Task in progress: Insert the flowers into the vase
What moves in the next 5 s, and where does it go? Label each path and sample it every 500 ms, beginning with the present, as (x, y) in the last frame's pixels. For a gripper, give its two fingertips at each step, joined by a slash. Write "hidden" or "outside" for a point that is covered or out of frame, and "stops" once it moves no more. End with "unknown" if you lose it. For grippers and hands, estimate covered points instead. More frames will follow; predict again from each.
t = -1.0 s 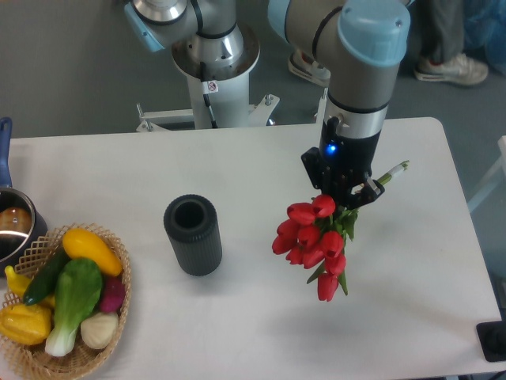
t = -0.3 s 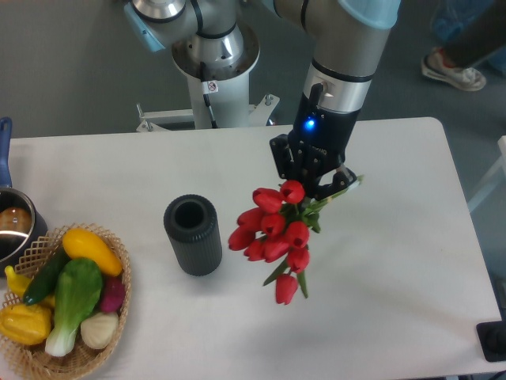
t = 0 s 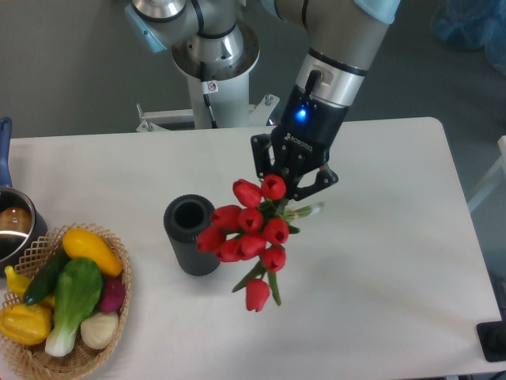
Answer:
red tulip bouquet: (253, 234) (213, 215) (213, 190) (209, 176) (204, 163) (211, 160) (212, 169) (208, 181) (202, 194) (193, 205) (186, 207)
gripper: (269, 215)/(269, 215) (225, 202)/(225, 202) (224, 183)/(224, 183) (206, 149)/(206, 149) (198, 154)/(198, 154) (211, 157)/(211, 157) (213, 167)/(213, 167) (208, 175)/(208, 175) (204, 190)/(204, 190) (200, 200)/(197, 197) (204, 209)/(192, 196)

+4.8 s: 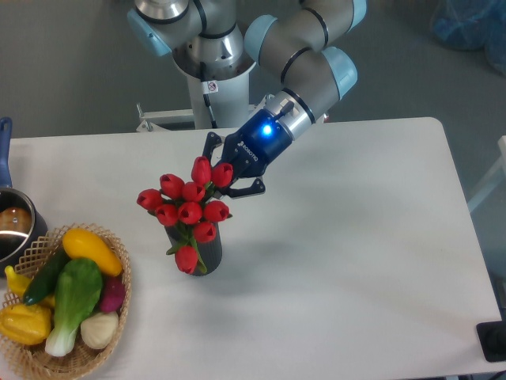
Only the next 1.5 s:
gripper: (201, 206)/(193, 197) (216, 217)/(186, 187) (228, 212)/(191, 175) (271, 201)/(228, 172)

